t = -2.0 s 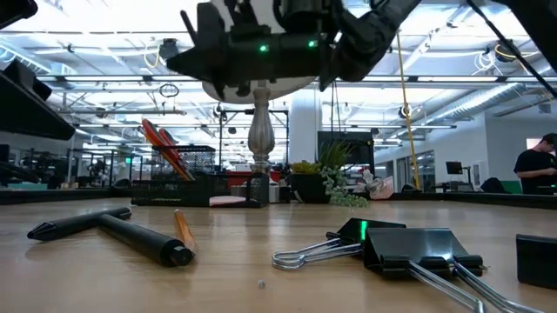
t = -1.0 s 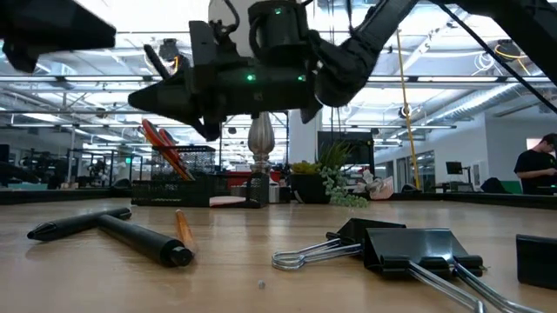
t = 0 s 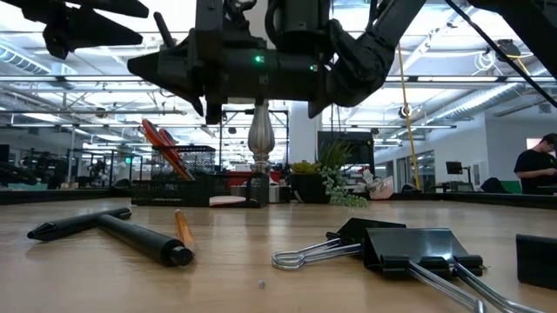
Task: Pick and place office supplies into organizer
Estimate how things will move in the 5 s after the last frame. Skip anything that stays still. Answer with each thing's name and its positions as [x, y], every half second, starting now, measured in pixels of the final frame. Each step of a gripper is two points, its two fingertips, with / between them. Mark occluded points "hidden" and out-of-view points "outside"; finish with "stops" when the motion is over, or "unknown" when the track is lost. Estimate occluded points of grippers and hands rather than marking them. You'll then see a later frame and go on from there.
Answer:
black pen: [179, 64] [181, 64] [180, 66] [179, 82] [182, 104] [185, 113] [185, 127] [181, 146] [178, 157] stops
robot's left gripper: [142, 40]/[147, 16] [170, 42]/[175, 22] [174, 32]/[175, 27] [173, 35]/[174, 30] [174, 61]/[177, 58] [176, 61]/[179, 59] [189, 99]/[195, 98] [199, 90]/[202, 87] [135, 62]/[129, 55] [102, 69]/[91, 61] [109, 52]/[99, 43]
robot's right gripper: [132, 67]/[132, 67] [132, 64]/[132, 64] [132, 62]/[132, 62] [138, 103]/[152, 115] [166, 190]/[185, 196] [161, 174]/[178, 184] [163, 162]/[178, 173] [161, 156]/[173, 171] [270, 28]/[270, 54] [324, 54]/[324, 80] [283, 26]/[283, 63]

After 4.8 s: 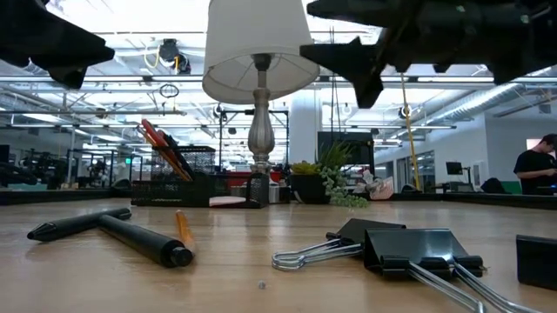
orange pencil: [184, 232] [184, 232] [184, 232] [198, 232] [246, 233] [265, 233] [271, 234] [280, 233] [325, 227] [314, 222] [278, 210]
black binder clip: [346, 243] [346, 243] [346, 243] [346, 243] [346, 243] [346, 243] [346, 243] [370, 243] [488, 245] [535, 245] [535, 245]
black binder clip: [433, 263] [433, 263] [433, 263] [433, 263] [433, 263] [433, 263] [433, 263] [441, 264] [484, 269] [501, 271] [501, 271]
robot's left gripper: [111, 53]/[102, 44] [108, 55]/[98, 47] [106, 47]/[94, 38] [104, 45]/[92, 35] [98, 48]/[85, 38] [97, 52]/[84, 41] [97, 55]/[84, 43] [97, 55]/[84, 43] [97, 55]/[84, 44] [100, 46]/[88, 33] [100, 45]/[88, 32]
robot's right gripper: [302, 15]/[298, 51] [209, 107]/[230, 126] [180, 145]/[209, 153] [179, 210]/[209, 205] [193, 231]/[223, 224] [241, 179]/[267, 175] [264, 214]/[293, 208] [266, 230]/[293, 224] [277, 245]/[282, 243] [245, 233]/[247, 232] [217, 197]/[219, 197]

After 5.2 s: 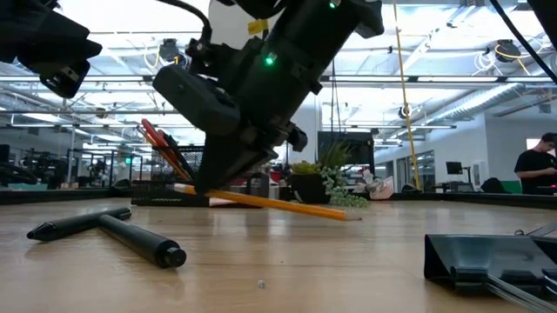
orange pencil: [267, 203] [213, 167] [188, 109] [188, 87] [177, 78] [161, 79] [165, 95] [169, 107] [176, 103] [176, 97] [175, 95]
robot's left gripper: [97, 48]/[86, 35] [89, 45]/[75, 31] [37, 24]/[9, 3] [39, 25]/[12, 3] [47, 28]/[22, 8] [50, 28]/[25, 9] [56, 31]/[33, 13] [56, 32]/[33, 15] [54, 44]/[31, 28] [57, 53]/[35, 38] [59, 56]/[37, 42]
robot's right gripper: [206, 191]/[208, 191] [166, 140]/[168, 140] [164, 72]/[165, 72] [172, 51]/[173, 51] [162, 46]/[163, 46] [150, 44]/[151, 44] [150, 64]/[151, 64] [161, 70]/[162, 70] [169, 73]/[170, 74] [169, 67]/[171, 67] [165, 62]/[166, 62]

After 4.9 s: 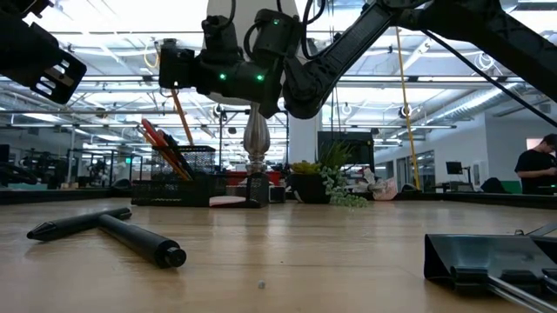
orange pencil: [175, 96] [176, 93] [181, 103] [172, 153] stops
robot's left gripper: [59, 55]/[37, 41] [59, 56]/[38, 42] [59, 56]/[38, 42] [59, 55]/[38, 41] [59, 50]/[37, 35] [53, 77]/[33, 63] [53, 83]/[34, 69] [62, 88]/[45, 76] [57, 91]/[41, 77] [62, 91]/[46, 78] [66, 92]/[50, 79]
robot's right gripper: [165, 62]/[166, 62] [166, 58]/[168, 58] [169, 70]/[171, 70] [167, 81]/[179, 83] [102, 29]/[120, 41] [64, 6]/[93, 17] outside/[179, 1] outside [153, 104]/[196, 125] [182, 166]/[214, 171] [166, 261]/[202, 250]

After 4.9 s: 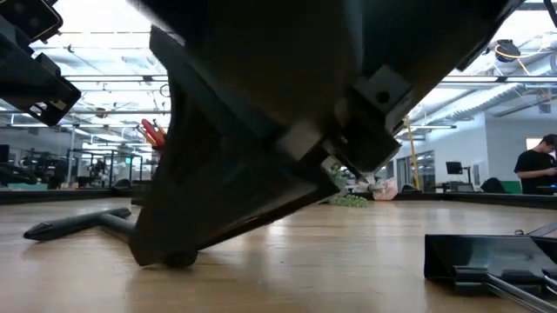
black click pen: [146, 239] [160, 232] [174, 225] [155, 138] [108, 79] [79, 77] [71, 79] [73, 86] [81, 87] [90, 69] [104, 46]
black click pen: [77, 223] [52, 221] [27, 218] [17, 217] stops
robot's left gripper: [66, 92]/[50, 79] [66, 91]/[50, 79] [90, 85]/[79, 73] [102, 65]/[94, 49] [97, 59]/[93, 39] [72, 72]/[68, 50] [50, 119]/[43, 76] [40, 121]/[34, 84] [39, 101]/[37, 94] [40, 91]/[38, 85] [69, 73]/[66, 67]
robot's right gripper: [160, 246]/[198, 239] outside/[246, 305] [284, 311]/[286, 305] [239, 139]/[239, 135] [178, 84]/[179, 80] [171, 92]/[171, 89] [157, 97]/[158, 94] [157, 96]/[157, 93] [158, 99]/[159, 95] [177, 68]/[184, 55] [186, 27]/[204, 31]

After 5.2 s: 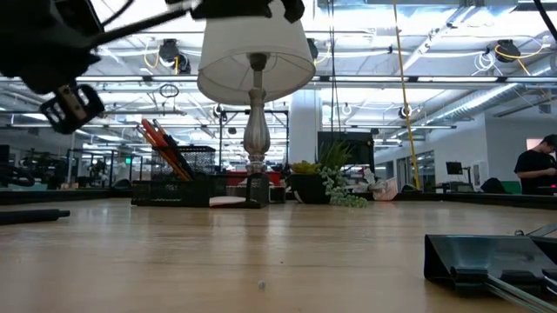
black click pen: [113, 36] [117, 7] [124, 12] [124, 10] [111, 12] [129, 216] [149, 214] [159, 214] [159, 214] [179, 213] [184, 211]
robot's left gripper: [92, 62]/[90, 56] [111, 32]/[107, 27] [124, 37]/[120, 31] [120, 35]/[117, 30] [122, 38]/[116, 28] [113, 33]/[113, 33] [84, 60]/[76, 50] [94, 73]/[68, 41] [93, 67]/[63, 29] [98, 68]/[70, 32] [98, 69]/[69, 32]
robot's right gripper: [170, 8]/[192, 19] outside/[233, 5] outside outside/[178, 1] outside outside [190, 41]/[196, 47] [137, 164]/[171, 161] [150, 190]/[175, 187] [152, 218]/[177, 213] [174, 226]/[176, 225]

